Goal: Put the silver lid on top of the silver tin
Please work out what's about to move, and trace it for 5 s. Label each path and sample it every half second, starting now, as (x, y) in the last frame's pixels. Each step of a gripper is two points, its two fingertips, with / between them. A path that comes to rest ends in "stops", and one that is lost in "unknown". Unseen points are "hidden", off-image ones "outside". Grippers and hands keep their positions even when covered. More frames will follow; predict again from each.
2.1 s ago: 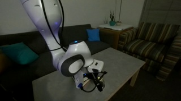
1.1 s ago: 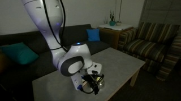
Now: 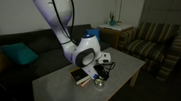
silver lid: (103, 77) (100, 75) (99, 76) (100, 79) (99, 79) (99, 79) (98, 78) (98, 78) (99, 78) (100, 77) (101, 74)
gripper: (106, 79)/(100, 75) (106, 75)/(99, 71) (102, 79)/(96, 75) (104, 81)/(98, 77) (103, 82)/(98, 78) (101, 82)/(96, 78) (100, 82)/(95, 77) (101, 82)/(96, 77) (103, 82)/(98, 77) (103, 81)/(98, 77) (110, 77)/(104, 73)

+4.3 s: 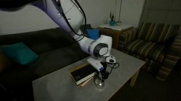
silver lid: (100, 78) (101, 75) (102, 73) (102, 71) (98, 75) (95, 78) (97, 79) (99, 79) (99, 78) (102, 76) (104, 74)
gripper: (103, 81)/(98, 77) (104, 81)/(99, 76) (113, 72)/(108, 69) (106, 74)/(101, 70) (100, 78)/(96, 73) (97, 81)/(93, 76) (100, 83)/(96, 78) (101, 81)/(97, 76) (101, 81)/(97, 76) (106, 81)/(100, 77) (110, 77)/(104, 74)

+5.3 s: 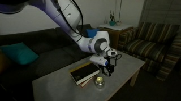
silver lid: (106, 73) (103, 76) (99, 78) (98, 79) (98, 79) (98, 80) (96, 81) (96, 81) (96, 80) (97, 80) (98, 79)
gripper: (110, 76)/(104, 73) (104, 75)/(98, 73) (101, 82)/(95, 78) (100, 83)/(94, 78) (100, 81)/(95, 77) (101, 83)/(96, 78) (98, 85)/(93, 80) (98, 84)/(93, 79) (98, 84)/(93, 79) (100, 83)/(95, 78) (102, 83)/(97, 79)

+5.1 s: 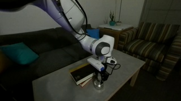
gripper: (102, 83)/(97, 78) (100, 84)/(95, 79) (101, 83)/(94, 79) (101, 81)/(95, 78) (99, 80)/(94, 77) (100, 81)/(94, 77) (100, 81)/(95, 77) (100, 80)/(94, 76) (99, 80)/(93, 76) (99, 79)/(93, 75) (101, 79)/(95, 75)

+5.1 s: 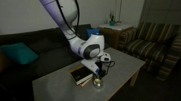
silver lid: (97, 76) (95, 77) (94, 79) (95, 78) (95, 79) (96, 79) (97, 79) (98, 79) stops
gripper: (100, 79)/(95, 75) (98, 80)/(93, 76) (98, 82)/(93, 77) (98, 81)/(93, 77) (98, 81)/(93, 76) (98, 82)/(94, 77) stops

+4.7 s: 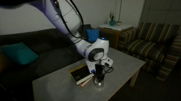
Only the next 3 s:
gripper: (100, 82)/(97, 76) (100, 82)/(97, 77) (99, 83)/(97, 77) (99, 85)/(97, 79) (99, 86)/(96, 78) (97, 86)/(93, 78) (91, 86)/(84, 80)

